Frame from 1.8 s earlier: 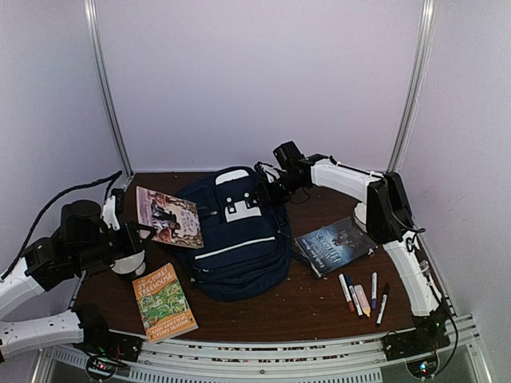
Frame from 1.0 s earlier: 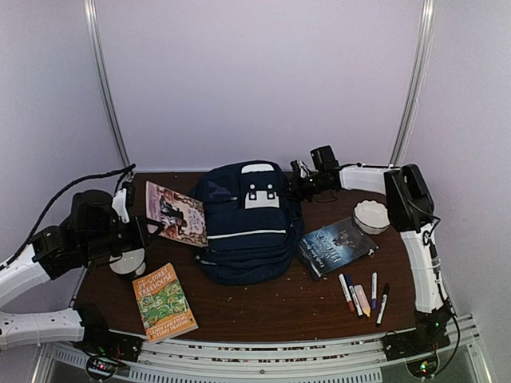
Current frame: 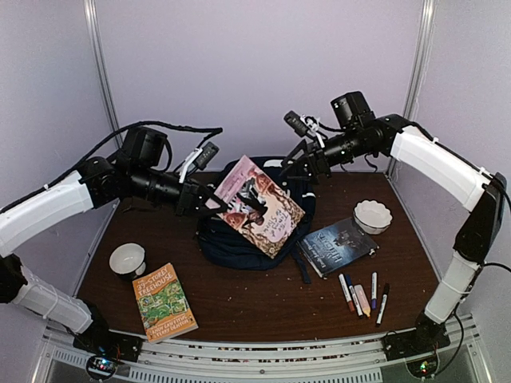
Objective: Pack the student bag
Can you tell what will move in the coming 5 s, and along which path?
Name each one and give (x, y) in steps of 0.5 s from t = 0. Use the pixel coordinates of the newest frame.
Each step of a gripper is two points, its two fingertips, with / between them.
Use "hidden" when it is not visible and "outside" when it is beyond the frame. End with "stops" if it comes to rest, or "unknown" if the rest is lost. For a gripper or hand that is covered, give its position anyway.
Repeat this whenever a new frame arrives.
pink illustrated book: (256, 207) (258, 200) (258, 184) (258, 161) (257, 159) (225, 178) (181, 214) (170, 235) (171, 236) (175, 240) (192, 248)
robot's left gripper: (225, 208)/(226, 208) (226, 205)/(229, 209) (217, 180)/(232, 182) (238, 165)/(247, 163) (249, 164)/(249, 163) (221, 182)/(221, 182) (172, 219)/(172, 219) (163, 238)/(164, 238) (165, 239)/(165, 239) (165, 241)/(165, 241) (180, 258)/(181, 258)
robot's right gripper: (282, 178)/(283, 165) (270, 199)/(270, 198) (271, 151)/(271, 151) (273, 139)/(272, 140) (270, 151)/(270, 151) (282, 175)/(286, 172) (263, 247)/(264, 234) (255, 255)/(256, 243) (250, 256)/(252, 243) (249, 247)/(249, 246) (251, 202)/(252, 200)

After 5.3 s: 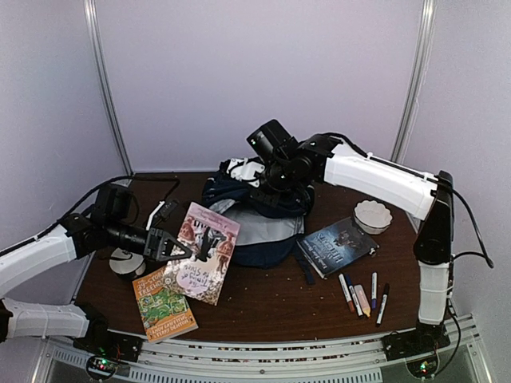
navy backpack: (257, 214) (258, 214) (260, 213) (263, 213) (271, 213) (279, 212) (278, 215) (273, 218) (271, 219) (271, 219) (256, 217)
pink illustrated book: (201, 253) (217, 240) (233, 226) (248, 215) (256, 213) (265, 212) (262, 215) hidden hidden hidden hidden
robot's left gripper: (191, 255)/(191, 255) (236, 248)/(236, 248) (240, 226)/(241, 225) (242, 208)/(242, 208) (254, 198)/(254, 197) (250, 216)/(256, 203) (229, 219)/(241, 204) (192, 227)/(208, 218) (189, 214)/(210, 216) (189, 210)/(209, 207) (198, 234)/(215, 227)
robot's right gripper: (253, 192)/(253, 191) (254, 184)/(255, 182) (248, 180)/(249, 179) (243, 182)/(243, 180) (241, 185)/(242, 184) (243, 182)/(243, 180) (243, 185)/(243, 183) (244, 206)/(245, 203) (288, 221)/(293, 208) (322, 218)/(337, 212) (294, 205)/(310, 202)

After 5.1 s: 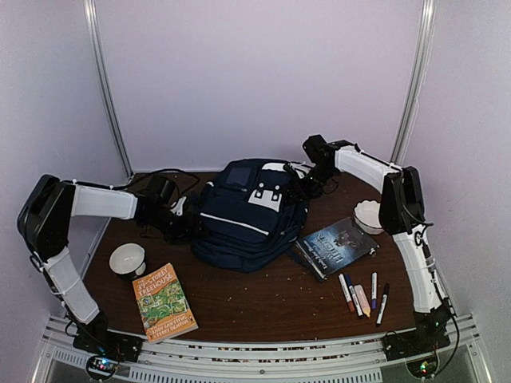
navy backpack: (251, 215) (237, 223) stops
robot's left gripper: (194, 241)/(211, 234) (184, 251)/(203, 246) (205, 225)/(225, 226) (274, 244)/(294, 249) (292, 253)/(313, 253) (300, 254)/(320, 251) (300, 259)/(320, 256) (299, 260)/(318, 254) (293, 261)/(312, 255) stops
robot's right gripper: (284, 204)/(299, 201) (276, 203)/(291, 198) (338, 203)/(353, 192) (377, 245)/(392, 233) (372, 247)/(386, 236) (369, 245)/(382, 235) (365, 249)/(378, 241) (361, 249)/(371, 245) (354, 243)/(365, 237) (358, 249)/(373, 242) (353, 256)/(364, 253)

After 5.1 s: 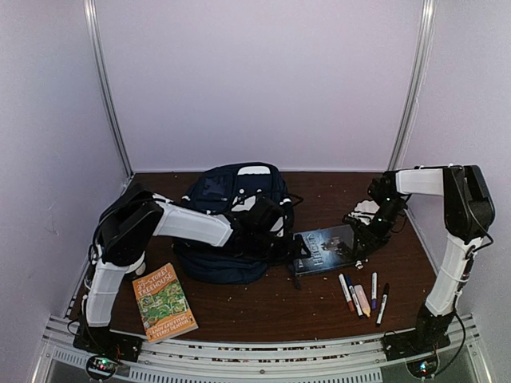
blue Wuthering Heights book: (326, 250) (318, 250) (318, 264) (319, 267) (319, 267) (321, 266) (324, 262) (326, 246) (329, 219) (301, 191) (298, 191)
robot's left gripper: (291, 261)/(310, 256) (286, 259)/(304, 253) (283, 256)/(301, 252) (266, 232)/(289, 225) (290, 285)/(309, 268) (316, 293)/(330, 273) (321, 280)/(327, 269) (321, 269)/(324, 265) (319, 236)/(322, 233) (284, 204)/(285, 201) (277, 204)/(278, 201)
robot's right gripper: (353, 258)/(363, 255) (352, 258)/(358, 254) (342, 289)/(342, 286) (342, 266)/(345, 258) (341, 255)/(350, 245) (343, 262)/(351, 253) (346, 267)/(353, 259) (349, 264)/(355, 257) (364, 215)/(374, 201) (353, 176)/(365, 172) (320, 199)/(323, 197)

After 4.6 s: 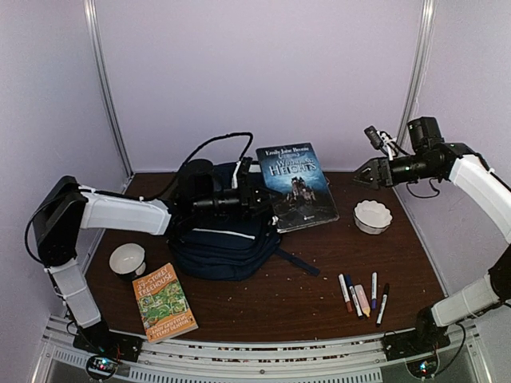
blue Wuthering Heights book: (296, 188) (297, 191) (292, 187) (288, 197) (295, 207) (304, 199) (314, 190) (316, 197) (316, 199) (316, 200) (317, 208)
robot's left gripper: (280, 201)/(282, 198) (277, 204)/(278, 202) (272, 201)/(273, 198) (263, 208)/(270, 204) (215, 221)/(231, 225) (205, 218)/(224, 228) (213, 251)/(222, 272) (214, 256)/(219, 271) (226, 255)/(230, 267) (226, 254)/(228, 262) (241, 208)/(241, 209)
robot's right gripper: (348, 180)/(359, 178) (319, 201)/(322, 200) (318, 207)/(319, 208) (317, 204)/(317, 206) (324, 207)/(325, 209) (321, 207)/(322, 209) (341, 193)/(342, 195) (345, 199)/(346, 201) (345, 201)/(346, 203) stops

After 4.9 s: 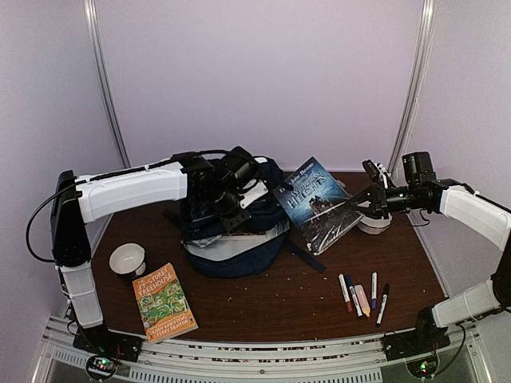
navy backpack: (235, 217) (240, 208) (243, 207) (244, 207) (245, 209) (246, 213) stops
pink illustrated book: (240, 224) (250, 213) (255, 212) hidden hidden hidden hidden hidden hidden hidden hidden
blue Wuthering Heights book: (317, 205) (318, 226) (289, 229) (266, 216) (260, 211) hidden hidden hidden hidden hidden hidden
orange Treehouse book: (164, 303) (164, 303) (164, 303) (164, 303) (164, 303) (164, 303) (164, 303) (164, 303) (164, 303) (169, 303) (190, 302)
robot's left gripper: (239, 219)/(240, 219) (248, 184)/(249, 185) (257, 186)/(258, 186) (256, 184)/(257, 185) (255, 185)/(256, 186) (252, 194)/(253, 194) (231, 211)/(249, 224) (156, 260)/(182, 261) (125, 296)/(154, 286) (139, 302)/(164, 293) (164, 297)/(186, 288)
robot's right gripper: (346, 204)/(347, 207) (345, 223)/(346, 227) (318, 231)/(319, 236) (282, 211)/(283, 216) (276, 206)/(277, 211) (284, 205)/(290, 217) (311, 197)/(317, 203) (261, 226)/(266, 222) (216, 276)/(222, 270) (217, 287)/(225, 281) (220, 286)/(228, 281)

